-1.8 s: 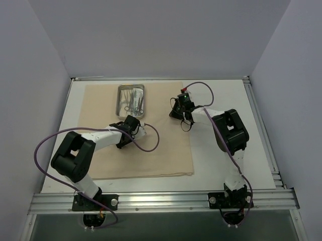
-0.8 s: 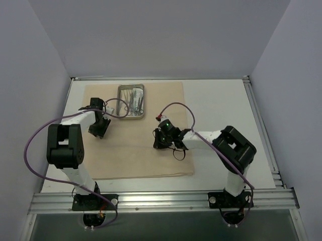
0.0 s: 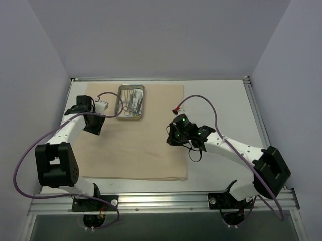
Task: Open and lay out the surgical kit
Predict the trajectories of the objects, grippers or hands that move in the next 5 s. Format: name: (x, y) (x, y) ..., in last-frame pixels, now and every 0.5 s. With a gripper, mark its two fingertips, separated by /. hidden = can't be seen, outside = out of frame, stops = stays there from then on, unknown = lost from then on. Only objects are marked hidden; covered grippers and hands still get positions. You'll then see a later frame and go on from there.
robot's left gripper: (94, 132)/(99, 134) (91, 147)/(97, 149) (80, 153)/(87, 156) (65, 154)/(76, 156) (66, 167)/(76, 167) (94, 140)/(101, 146) (130, 170)/(128, 180) (128, 172)/(126, 180) (131, 174)/(129, 180) (135, 175)/(133, 180) (135, 178)/(135, 178)
robot's right gripper: (167, 141)/(168, 141) (155, 152)/(156, 152) (180, 155)/(181, 155) (181, 136)/(184, 136) (134, 141)/(135, 140) (131, 144)/(132, 143) (137, 137)/(138, 136) stops

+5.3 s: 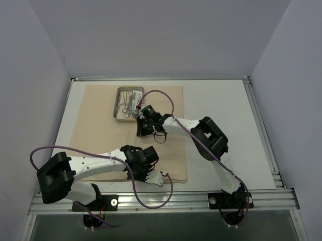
steel instrument tray: (129, 103) (129, 105) (129, 105) (129, 105) (129, 105) (129, 105) (129, 105) (129, 105) (129, 105) (136, 108) (152, 109)
steel tweezers: (124, 101) (124, 102) (124, 102) (124, 102) (124, 102) (124, 102) (124, 102) (124, 102) (124, 103) (130, 107) (145, 107)
ring-handled steel forceps: (136, 107) (136, 109) (136, 109) (136, 109) (136, 109) (136, 109) (136, 109) (136, 109) (137, 109) (144, 111) (159, 111)
robot's left gripper: (136, 178)/(136, 178) (136, 181)/(135, 183) (136, 156)/(136, 160) (126, 143)/(127, 145) (123, 148)/(124, 150) (117, 105)/(123, 110) (108, 105)/(115, 107) (105, 102)/(111, 103) (101, 104)/(107, 105) (101, 107)/(107, 107) (101, 108)/(107, 109)
robot's right gripper: (138, 135)/(139, 134) (139, 133)/(140, 133) (137, 135)/(138, 135) (137, 137)/(138, 136) (150, 126)/(151, 126) (164, 115)/(166, 115) (159, 105)/(166, 105) (143, 105)/(148, 106) (140, 107)/(142, 107) (146, 107)/(147, 107) (164, 109)/(165, 109)

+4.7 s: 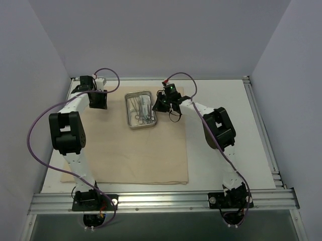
steel instrument tray: (140, 109) (157, 108) (165, 107) stops
steel tweezers: (134, 107) (151, 107) (158, 106) (158, 106) (158, 106) (158, 106) (158, 106) (158, 106) (158, 106) (158, 105) (158, 103)
ring-handled steel forceps: (148, 112) (165, 110) (172, 109) stops
robot's right gripper: (153, 110)/(154, 110) (172, 107)/(173, 107) (177, 105)/(178, 105) (176, 103)/(179, 103) (163, 93)/(166, 92) (159, 107)/(162, 106) (159, 107)/(161, 106) (158, 107)/(161, 106) (157, 108)/(160, 107) (158, 109)/(160, 109) (157, 105)/(159, 105)

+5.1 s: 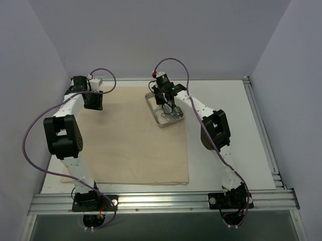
steel tweezers: (158, 102) (144, 101) (126, 113) (119, 118) (119, 118) (119, 118) (119, 118) (119, 118) (114, 118) (101, 118) (99, 117)
robot's left gripper: (96, 108)/(102, 109) (96, 105)/(102, 106) (98, 113)/(104, 113) (98, 113)/(104, 113) (101, 114)/(108, 115) (115, 112)/(121, 113) (115, 114)/(119, 114) (116, 114)/(119, 114) (117, 114)/(117, 114) (102, 113)/(102, 113) (100, 112)/(100, 112)
robot's right gripper: (157, 102)/(158, 102) (140, 99)/(142, 99) (124, 119)/(125, 119) (119, 123)/(121, 123) (119, 121)/(123, 122) (135, 110)/(140, 111) (148, 108)/(152, 109) (149, 107)/(153, 108) (150, 107)/(153, 108) (154, 105)/(157, 105) (156, 105)/(160, 106)

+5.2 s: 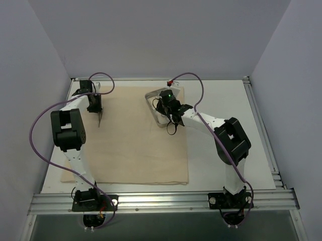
robot's left gripper: (98, 112)/(101, 111) (95, 107)/(99, 107) (95, 105)/(100, 105) (96, 107)/(101, 108) stops
robot's right gripper: (157, 105)/(161, 106) (161, 95)/(165, 95) (168, 102)/(170, 101) (170, 105)/(172, 105) (169, 106)/(173, 105) (167, 107)/(169, 106) (166, 106)/(167, 106) (167, 103)/(168, 103) (167, 97)/(169, 96) (166, 96)/(167, 96) (165, 104)/(168, 104)

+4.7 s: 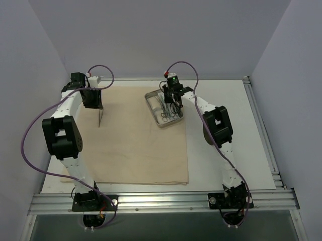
ring-handled steel forceps: (172, 108) (172, 108) (172, 108) (172, 108) (173, 108) (173, 107) (172, 106) (170, 102) (162, 99) (140, 128) (134, 144)
robot's left gripper: (98, 108)/(102, 108) (98, 108)/(102, 108) (98, 108)/(102, 108) (98, 108)/(102, 108) (98, 108)/(102, 108) (98, 108)/(102, 108) (98, 108)/(102, 108) (98, 108)/(102, 108) (98, 108)/(102, 108) (91, 101)/(96, 101) (91, 100)/(96, 101)
robot's right gripper: (165, 100)/(167, 100) (165, 105)/(169, 105) (170, 107)/(173, 107) (171, 109)/(174, 108) (171, 109)/(174, 109) (171, 109)/(172, 109) (171, 108)/(172, 108) (168, 99)/(170, 99) (161, 93)/(163, 93) (138, 123)/(139, 123) (133, 140)/(135, 140)

